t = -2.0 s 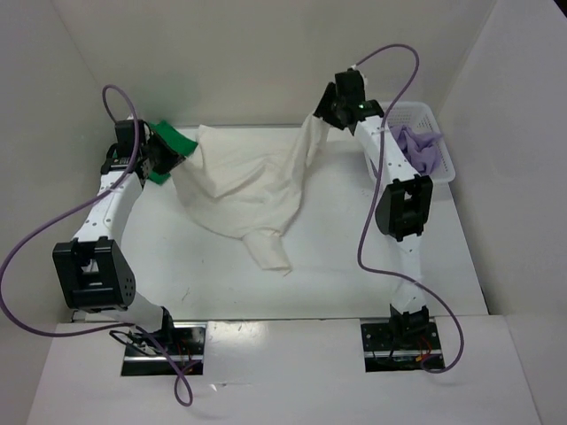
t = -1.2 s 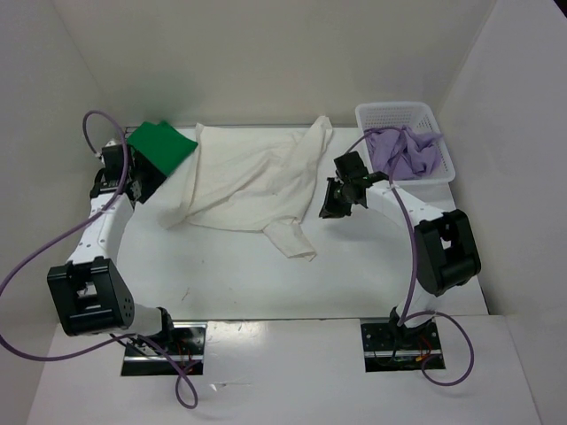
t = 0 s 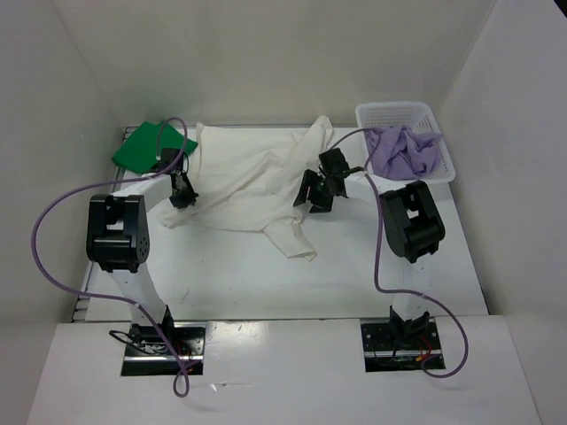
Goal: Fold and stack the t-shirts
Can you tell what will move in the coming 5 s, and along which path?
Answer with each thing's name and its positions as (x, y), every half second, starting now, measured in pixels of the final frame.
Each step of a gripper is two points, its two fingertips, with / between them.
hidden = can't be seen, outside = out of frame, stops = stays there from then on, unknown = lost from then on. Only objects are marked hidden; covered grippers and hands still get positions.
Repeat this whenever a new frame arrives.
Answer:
white t-shirt: (252, 181) (260, 181) (268, 188) (265, 186) (271, 179) (271, 191) (272, 201) (273, 206) stops
robot's left gripper: (190, 204)/(191, 204) (186, 184)/(186, 184) (182, 175)/(182, 175) (179, 164)/(180, 164) (177, 162)/(177, 162) (159, 140)/(159, 140) (177, 178)/(177, 178) (169, 169)/(187, 154) (164, 195)/(172, 189) (167, 202)/(180, 197) (166, 206)/(180, 202)
robot's right gripper: (295, 206)/(309, 211) (315, 180)/(315, 180) (308, 173)/(308, 173) (306, 173)/(306, 173) (311, 165)/(311, 165) (331, 139)/(331, 139) (321, 196)/(321, 196) (309, 161)/(318, 163) (320, 190)/(321, 191) (316, 189)/(317, 189) (313, 192)/(314, 193)

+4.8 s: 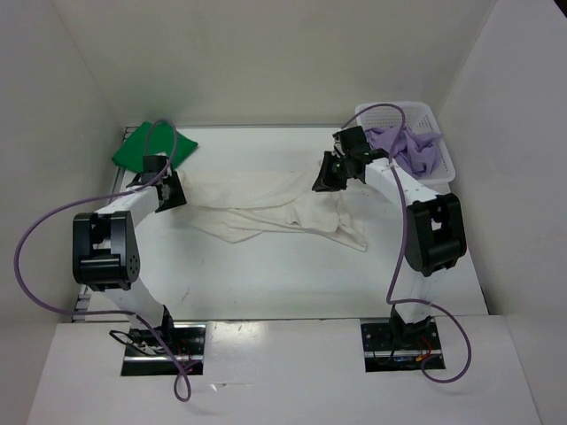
white t-shirt: (273, 206) (273, 206) (273, 206) (273, 206) (273, 206) (273, 206) (273, 205) (276, 177) (280, 145) (274, 134) (266, 113)
robot's left gripper: (168, 206)/(182, 202) (166, 203)/(176, 200) (169, 196)/(170, 195) (170, 190)/(170, 190) (182, 188)/(182, 188) (183, 186)/(183, 186) (188, 179)/(188, 179) (154, 71)/(154, 71) (80, 15)/(80, 15) (150, 87)/(150, 87) (128, 41)/(128, 41)
robot's right gripper: (313, 189)/(315, 189) (312, 193)/(313, 193) (310, 197)/(316, 199) (326, 217)/(336, 221) (330, 228)/(341, 233) (330, 230)/(333, 232) (332, 217)/(332, 217) (370, 64)/(370, 64) outside (366, 53)/(366, 53) (384, 3)/(384, 3)

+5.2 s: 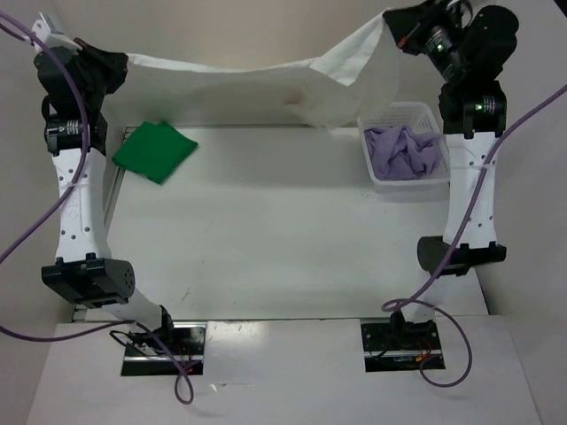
white t-shirt: (266, 89) (269, 162) (269, 189) (270, 187) (272, 181) (273, 175) (273, 175) (273, 175) (271, 176) (269, 179) (271, 186)
folded green t-shirt: (155, 151) (151, 152) (148, 155) stops
robot's left gripper: (124, 54)/(124, 54) (163, 200)/(163, 200) (150, 228)/(150, 228) (159, 225)/(159, 225) (165, 191)/(165, 191) (169, 193)/(170, 193) (153, 189)/(167, 173) (164, 225)/(171, 214) (169, 215)/(169, 215) (165, 221)/(165, 221) (164, 232)/(164, 232)
robot's right gripper: (381, 17)/(381, 17) (349, 228)/(349, 228) (351, 256)/(351, 256) (356, 244)/(356, 244) (350, 186)/(350, 186) (349, 175)/(349, 175) (348, 160)/(357, 165) (357, 208)/(357, 208) (355, 210)/(369, 219) (358, 223)/(367, 230) (366, 232)/(366, 232)

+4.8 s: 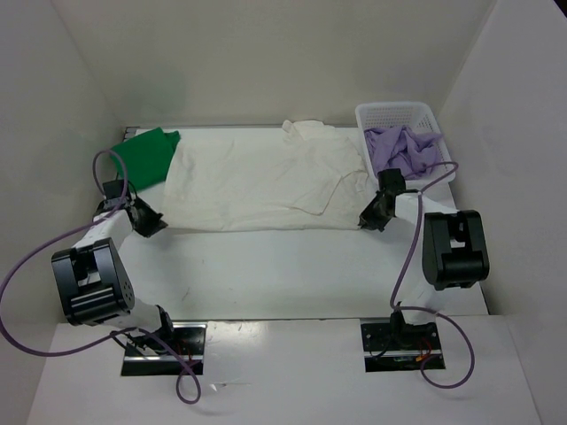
white t-shirt: (269, 181) (273, 194) (275, 204) (275, 205) (275, 205) (275, 205) (275, 205) (275, 205) (275, 205) (275, 206) (275, 210)
robot's left gripper: (165, 224)/(165, 224) (163, 238)/(163, 238) (157, 247)/(174, 225) (208, 215)/(209, 215) (216, 238)/(217, 237) (215, 240)/(217, 239) (215, 240)/(217, 239) (210, 234)/(212, 233) (215, 235)/(217, 233) (201, 253)/(203, 250) (192, 246)/(192, 245)
robot's right gripper: (361, 225)/(361, 225) (372, 236)/(372, 236) (371, 231)/(380, 238) (325, 236)/(335, 242) (323, 247)/(329, 250) (323, 246)/(323, 246) (310, 213)/(310, 213) (294, 202)/(305, 206) (316, 239)/(316, 239) (323, 254)/(323, 254) (321, 263)/(324, 264)

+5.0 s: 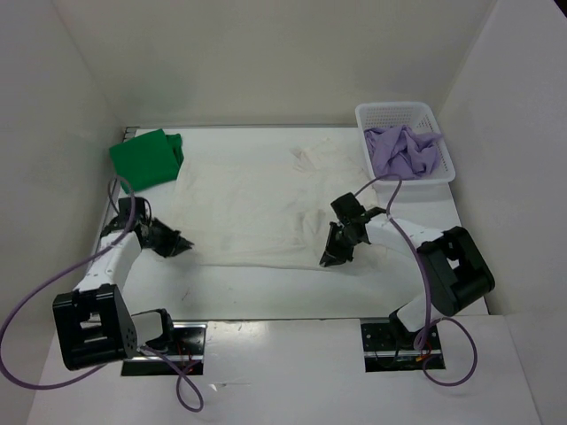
white t-shirt: (275, 210) (275, 212) (275, 212) (275, 212) (275, 212) (273, 217) (275, 223) stops
robot's left gripper: (191, 246)/(192, 245) (203, 216)/(204, 215) (169, 183)/(169, 183) (164, 172)/(167, 164) (174, 171)/(176, 167) (199, 224)/(202, 221) (184, 185)/(190, 178) (175, 167)/(180, 163) (178, 173)/(184, 169) (183, 171)/(183, 171) (183, 175)/(183, 175)
robot's right gripper: (321, 262)/(324, 264) (285, 242)/(285, 242) (278, 241)/(278, 241) (274, 245)/(274, 245) (280, 249)/(280, 249) (272, 262)/(272, 262) (273, 260)/(278, 259) (286, 207)/(286, 207) (295, 189)/(299, 190) (298, 171)/(310, 175) (313, 143)/(328, 148)

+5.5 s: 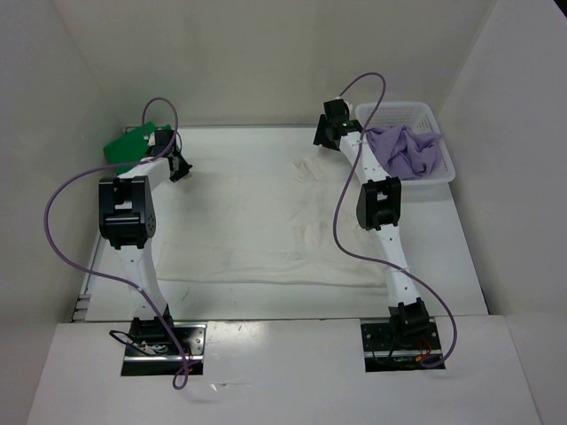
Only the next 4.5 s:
white t-shirt: (276, 224) (276, 224) (276, 222) (276, 221) (275, 227) (275, 233) (274, 238) (274, 243) stops
robot's left gripper: (185, 173)/(185, 173) (187, 173)/(187, 173) (189, 171)/(189, 171) (186, 165)/(186, 165) (170, 181)/(170, 181) (169, 190)/(169, 190) (167, 192)/(167, 192) (165, 209)/(169, 205) (209, 208)/(213, 206) (216, 213)/(220, 211)
robot's right gripper: (319, 144)/(334, 148) (323, 146)/(331, 148) (325, 143)/(325, 143) (335, 145)/(335, 145) (353, 181)/(353, 181) (362, 221)/(362, 221) (366, 243)/(366, 243) (351, 254)/(352, 254) (304, 254)/(314, 254) (305, 259)/(314, 259)

